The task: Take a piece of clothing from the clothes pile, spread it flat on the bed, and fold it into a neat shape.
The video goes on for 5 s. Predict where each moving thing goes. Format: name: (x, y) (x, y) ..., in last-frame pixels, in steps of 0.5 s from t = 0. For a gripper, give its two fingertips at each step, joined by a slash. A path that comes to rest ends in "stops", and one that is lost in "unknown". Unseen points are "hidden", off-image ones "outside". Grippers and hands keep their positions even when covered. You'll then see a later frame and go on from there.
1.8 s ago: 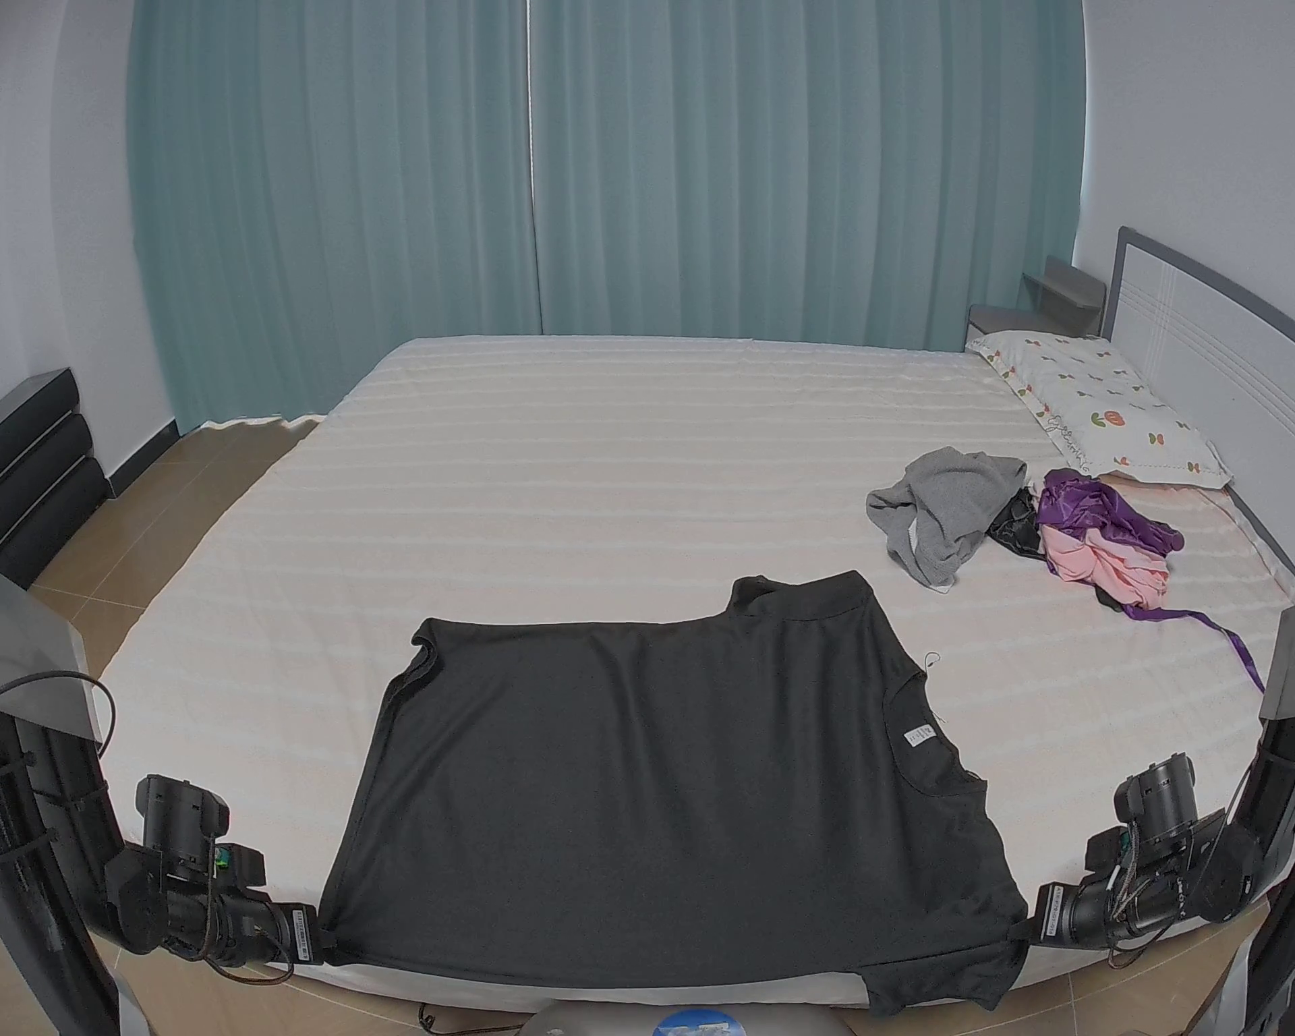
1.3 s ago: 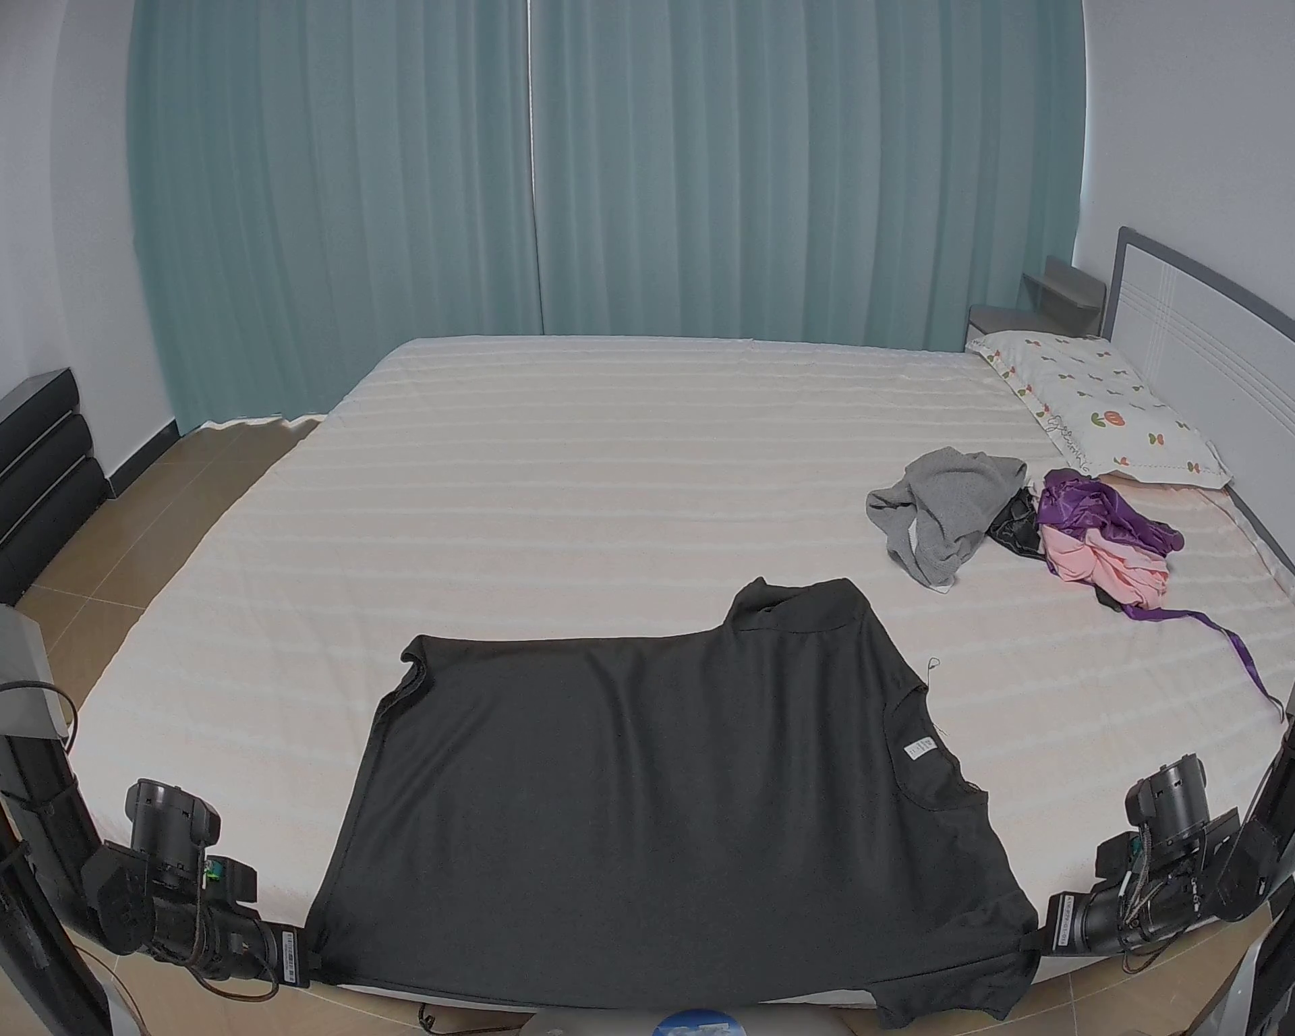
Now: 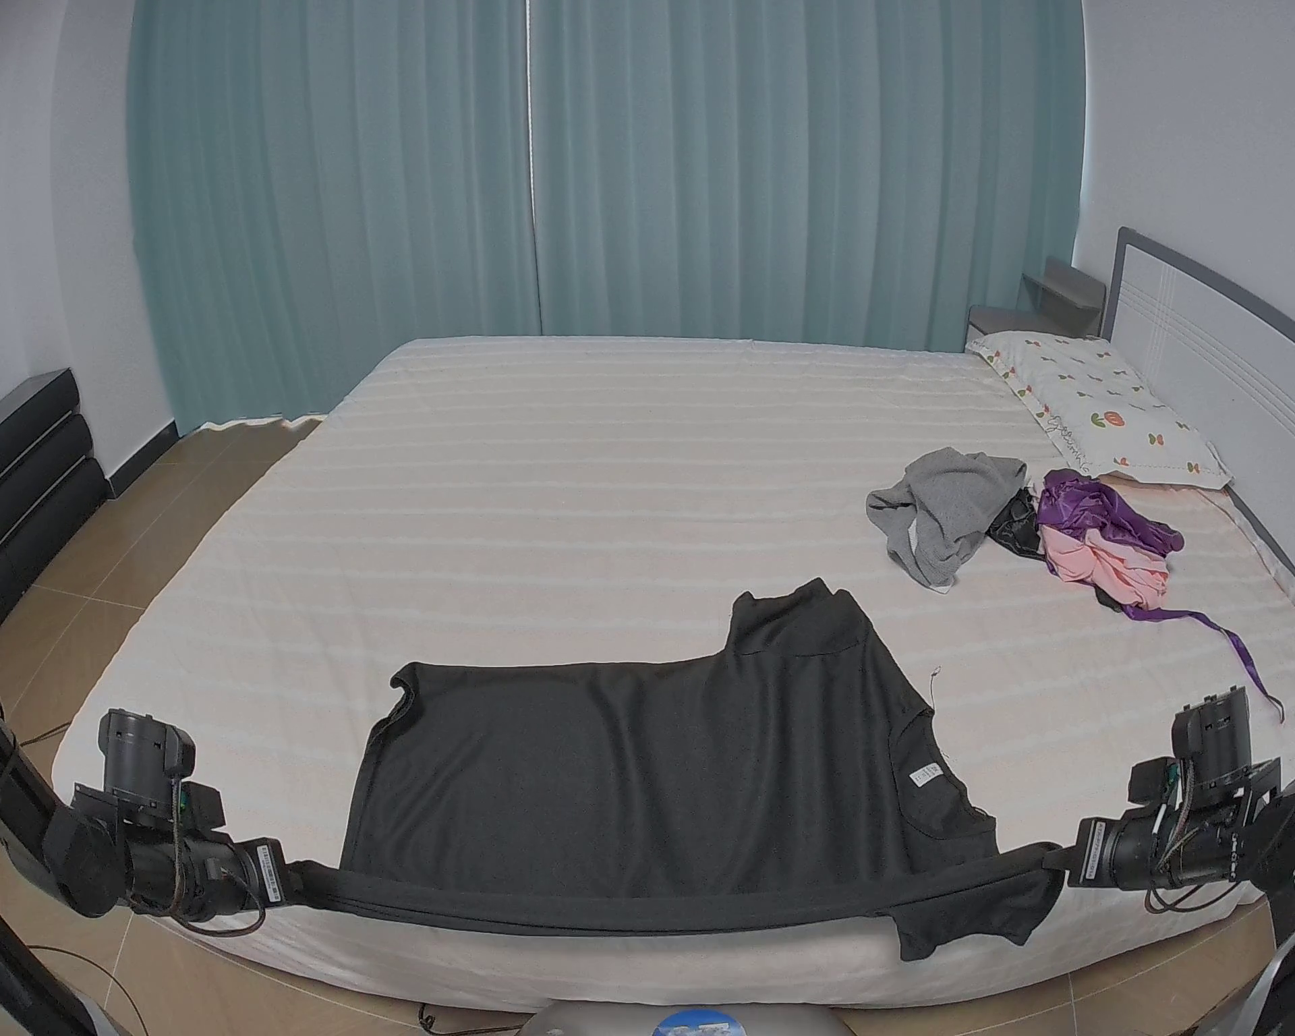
black T-shirt: (684, 791) (684, 783) (682, 782) (679, 781) (677, 779) (674, 777) (672, 775) (672, 775) (672, 775) (672, 770) (672, 747)
robot's left gripper: (291, 886)/(295, 885) (293, 844)/(297, 842) (301, 860)/(306, 858) (313, 822)/(318, 820) (318, 809)/(322, 807) (335, 811)/(339, 809) (355, 802)/(361, 800) (336, 814)/(406, 777) (335, 808)/(401, 761) (331, 827)/(390, 770) (341, 850)/(399, 793)
robot's right gripper: (1052, 861)/(1056, 861) (1048, 838)/(1052, 838) (1049, 871)/(1053, 872) (1025, 811)/(1029, 812) (1004, 792)/(1008, 793) (981, 775)/(985, 775) (952, 763)/(956, 763) (919, 756)/(964, 767) (919, 754)/(984, 787) (915, 759)/(966, 809) (909, 777)/(958, 830)

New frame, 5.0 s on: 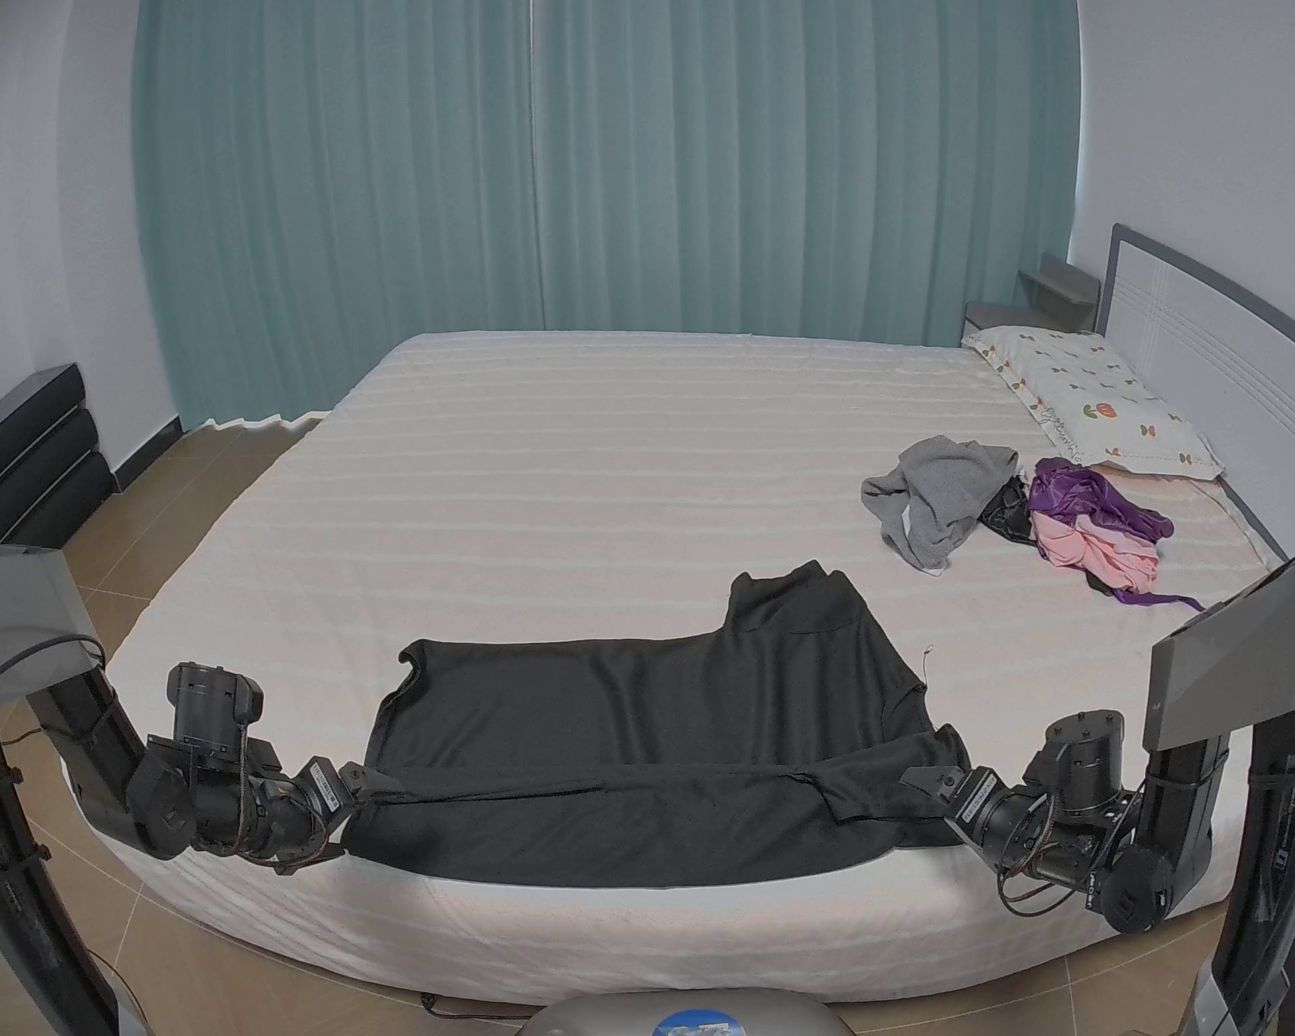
black T-shirt: (672, 747) (672, 743) (672, 743) (672, 743) (672, 743) (672, 743) (672, 743) (672, 751) (672, 765) (672, 776) (674, 794)
robot's left gripper: (341, 850)/(399, 793) (343, 857)/(401, 801) (343, 857)/(401, 802) (343, 857)/(401, 802) (343, 859)/(401, 803) (342, 860)/(400, 804) (342, 863)/(399, 805) (343, 852)/(395, 790) (339, 854)/(392, 794) (371, 780)/(430, 717) (392, 848)/(461, 794)
robot's right gripper: (909, 777)/(958, 830) (912, 766)/(962, 819) (910, 768)/(956, 817) (941, 784)/(943, 787) (941, 748)/(943, 752) (953, 768)/(956, 771) (931, 779)/(981, 828) (915, 749)/(970, 793) (893, 723)/(948, 767) (895, 709)/(945, 758) (896, 725)/(946, 773)

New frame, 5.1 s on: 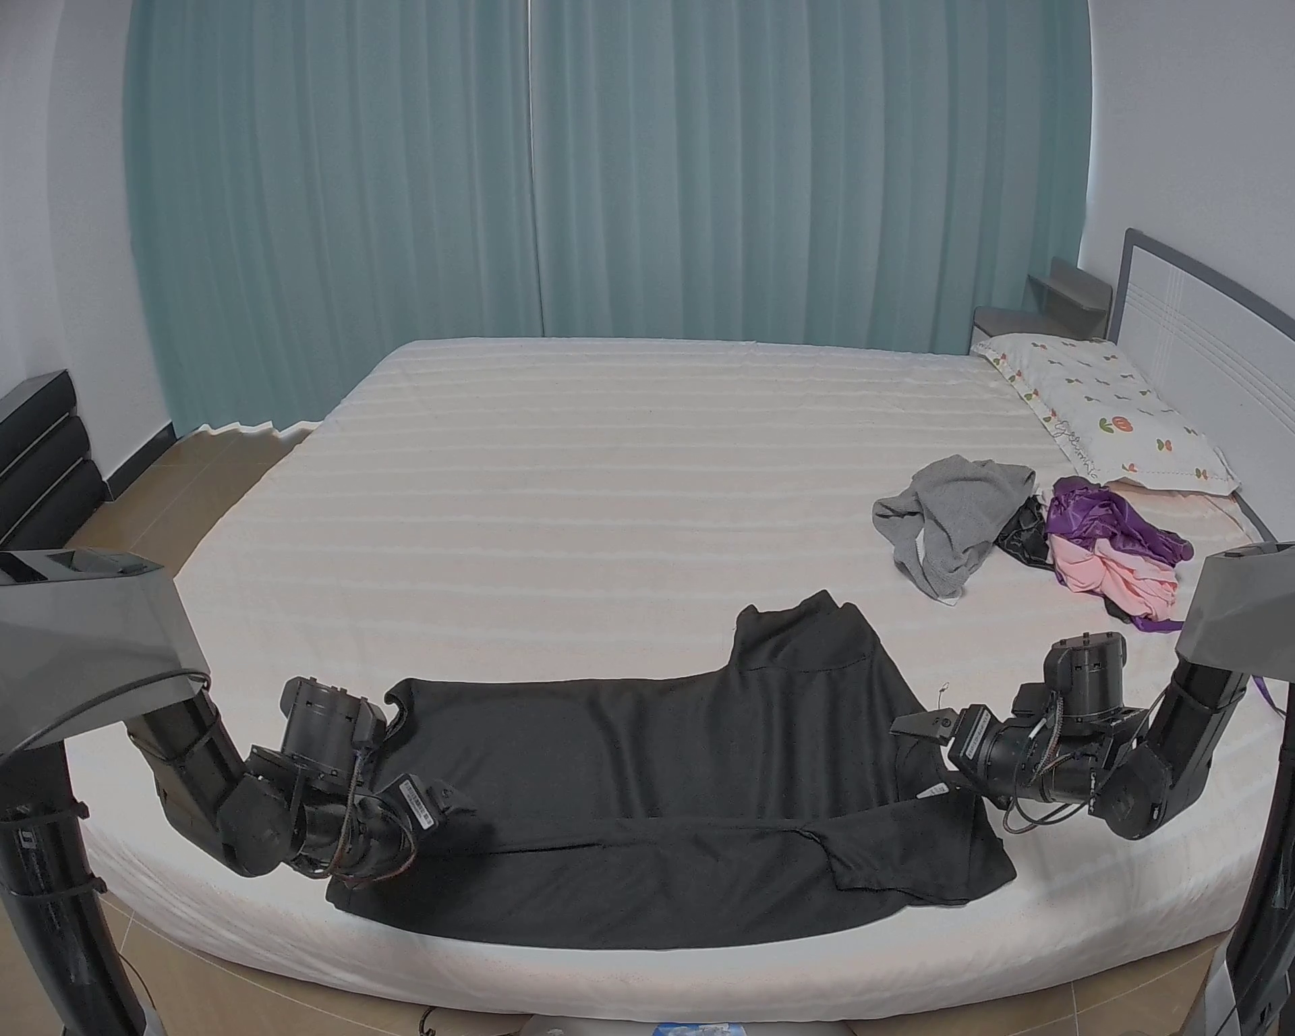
robot's left gripper: (396, 860)/(468, 809) (394, 852)/(468, 804) (354, 762)/(407, 696) (357, 800)/(418, 746) (349, 827)/(418, 784) (356, 831)/(429, 790) (387, 846)/(466, 808) (403, 839)/(483, 804) (381, 758)/(437, 696) (373, 778)/(430, 722) (373, 785)/(437, 746)

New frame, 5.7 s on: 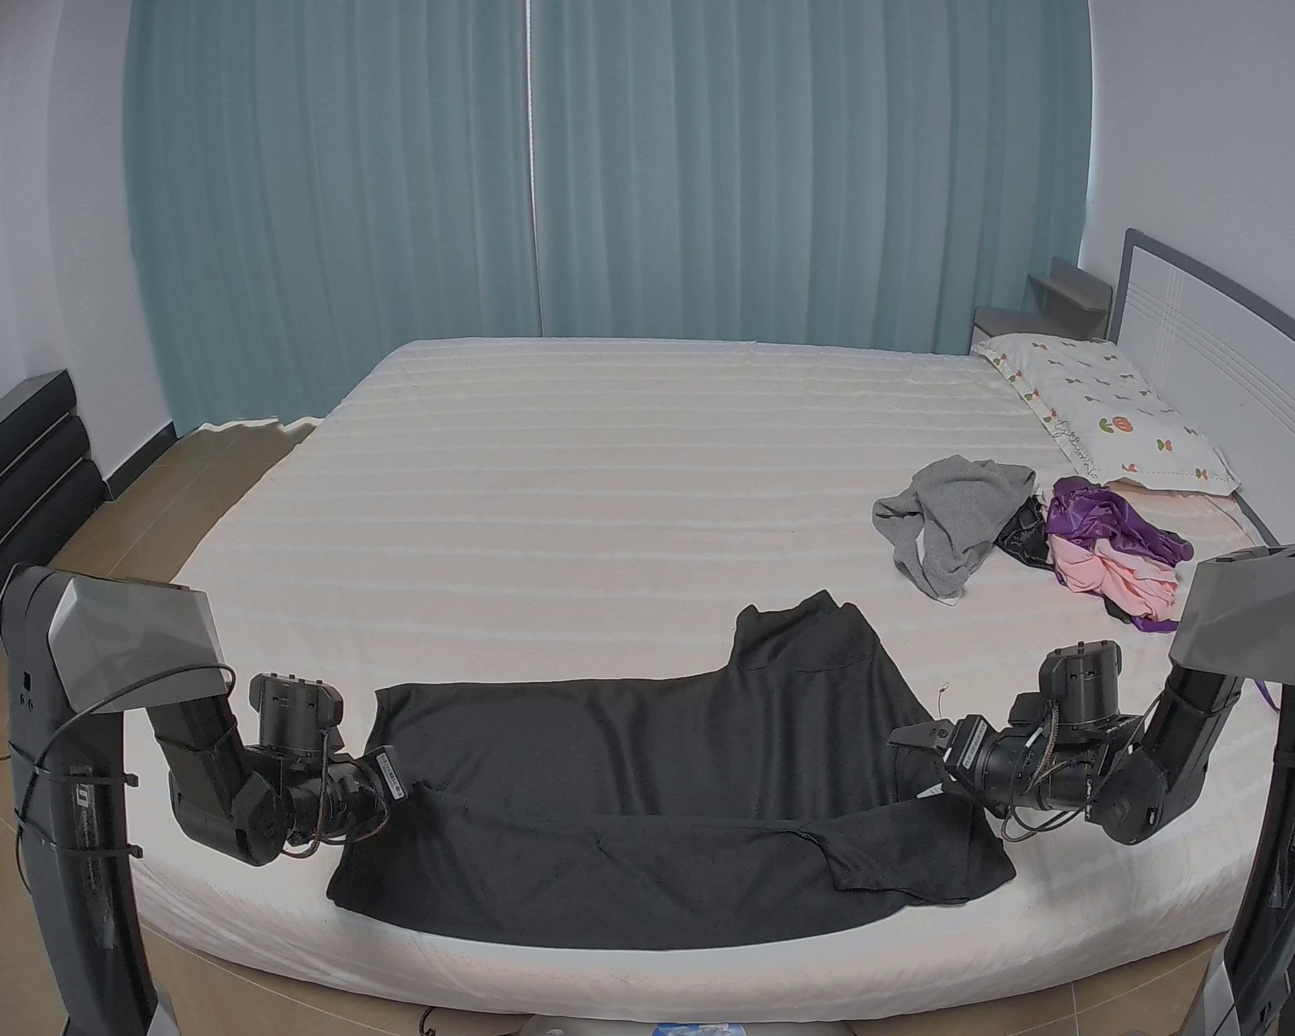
robot's left gripper: (389, 790)/(418, 776) (384, 787)/(389, 785) (377, 780)/(382, 778) (375, 780)/(380, 777) (375, 780)/(380, 777) (373, 782)/(378, 779) (362, 795)/(367, 792) (336, 808)/(341, 805) (327, 817)/(331, 814) (314, 833)/(319, 830) (319, 853)/(324, 850)
robot's right gripper: (894, 740)/(945, 786) (894, 739)/(945, 785) (901, 749)/(963, 769) (918, 775)/(974, 789) (920, 777)/(975, 790) (950, 797)/(954, 797) (968, 791)/(971, 791) (995, 791)/(997, 791) (1032, 783)/(1034, 784) (1038, 791)/(1041, 792) (1041, 796)/(1043, 797)

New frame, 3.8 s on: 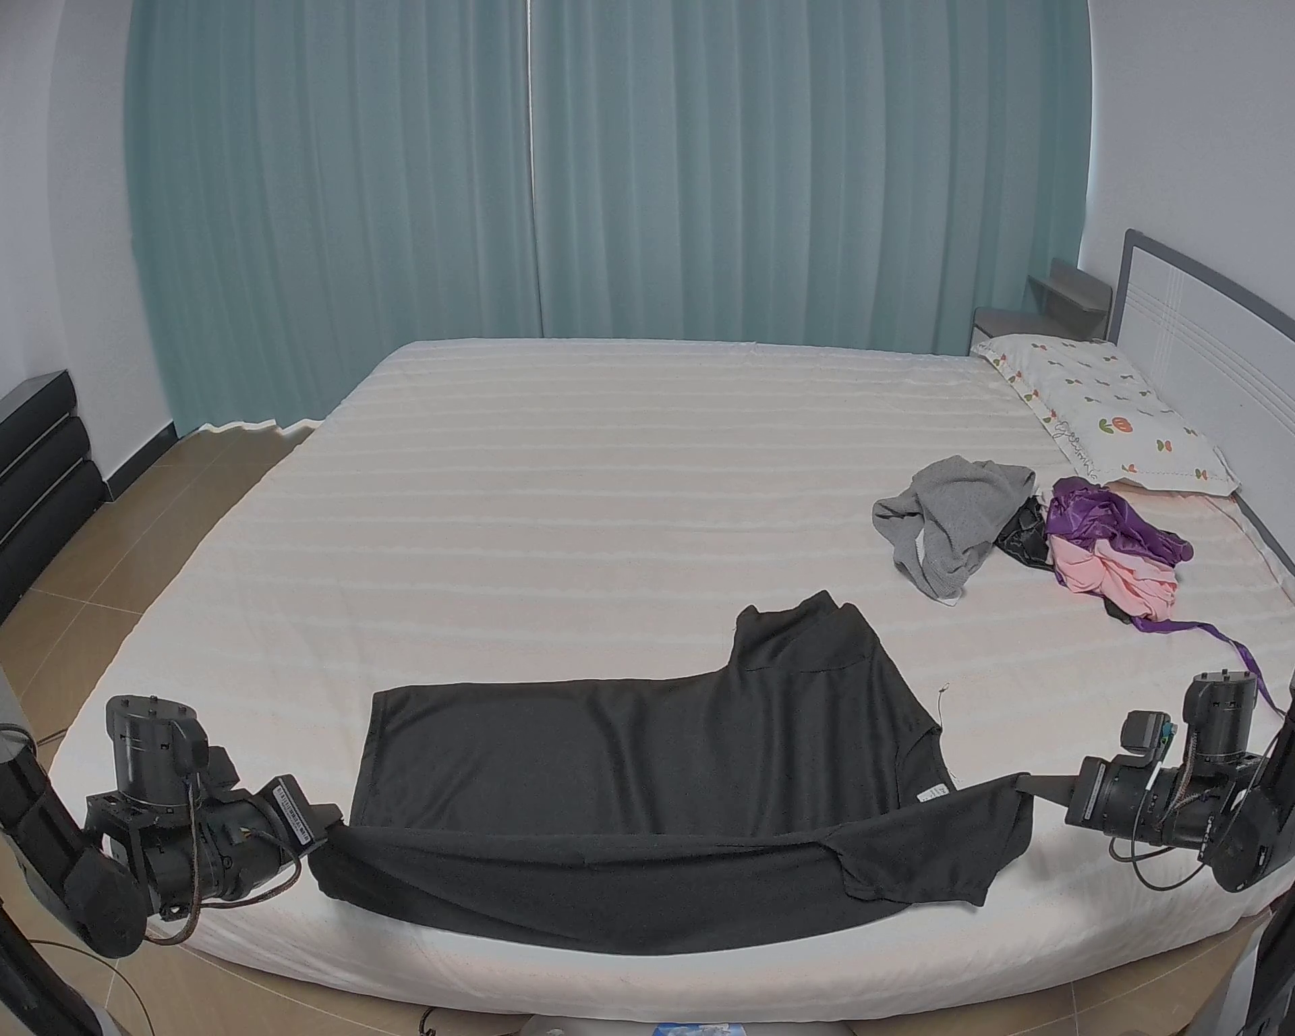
robot's left gripper: (332, 817)/(337, 813) (320, 822)/(324, 819) (315, 841)/(320, 838) (323, 895)/(327, 892) (321, 915)/(325, 912) (332, 871)/(336, 868) (354, 824)/(359, 820) (361, 812)/(366, 808) (360, 831)/(376, 819) (335, 847)/(395, 794) (339, 846)/(396, 793)
robot's right gripper: (1020, 783)/(1023, 784) (1036, 793)/(1039, 794) (1042, 791)/(1044, 792) (1038, 816)/(1040, 816) (1043, 837)/(1046, 837) (1029, 804)/(1031, 804) (999, 774)/(1002, 775) (967, 763)/(970, 765) (953, 764)/(960, 767) (916, 706)/(970, 738) (890, 677)/(939, 719)

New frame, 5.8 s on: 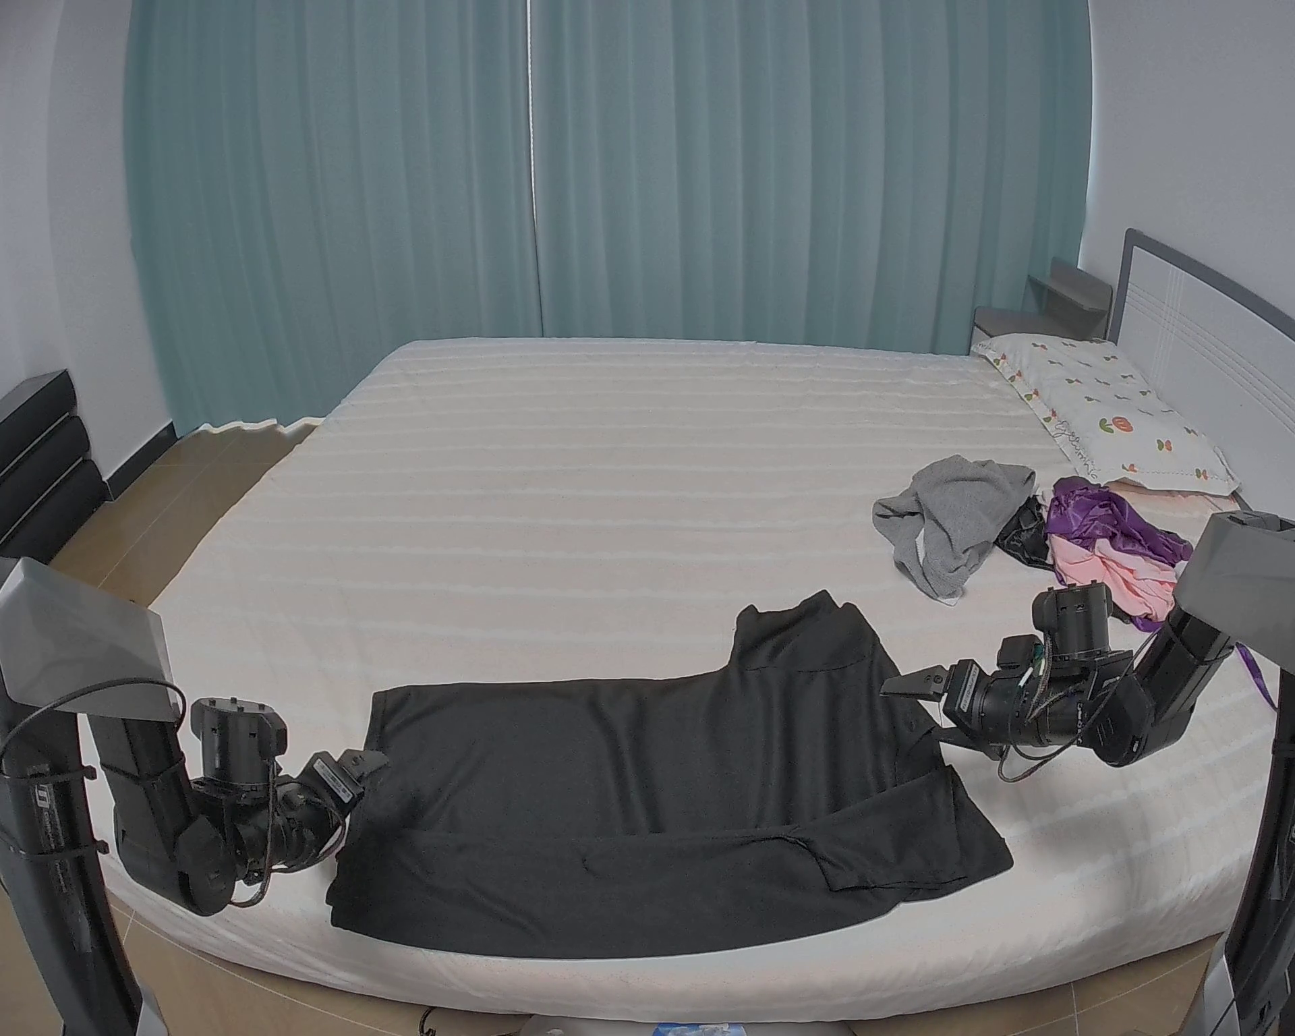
robot's left gripper: (334, 825)/(382, 763) (324, 826)/(365, 763) (331, 842)/(379, 788) (333, 843)/(381, 789) (321, 837)/(377, 790) (341, 843)/(403, 802) (344, 844)/(397, 812) (345, 825)/(349, 822) (346, 824)/(350, 820) (323, 832)/(379, 782) (358, 809)/(366, 803)
robot's right gripper: (885, 691)/(934, 734) (888, 694)/(938, 738) (903, 733)/(960, 756) (901, 761)/(955, 778) (937, 771)/(940, 771) (950, 759)/(953, 760) (953, 760)/(956, 761) (953, 762)/(956, 763) (952, 759)/(955, 760) (921, 746)/(982, 766) (918, 747)/(979, 767)

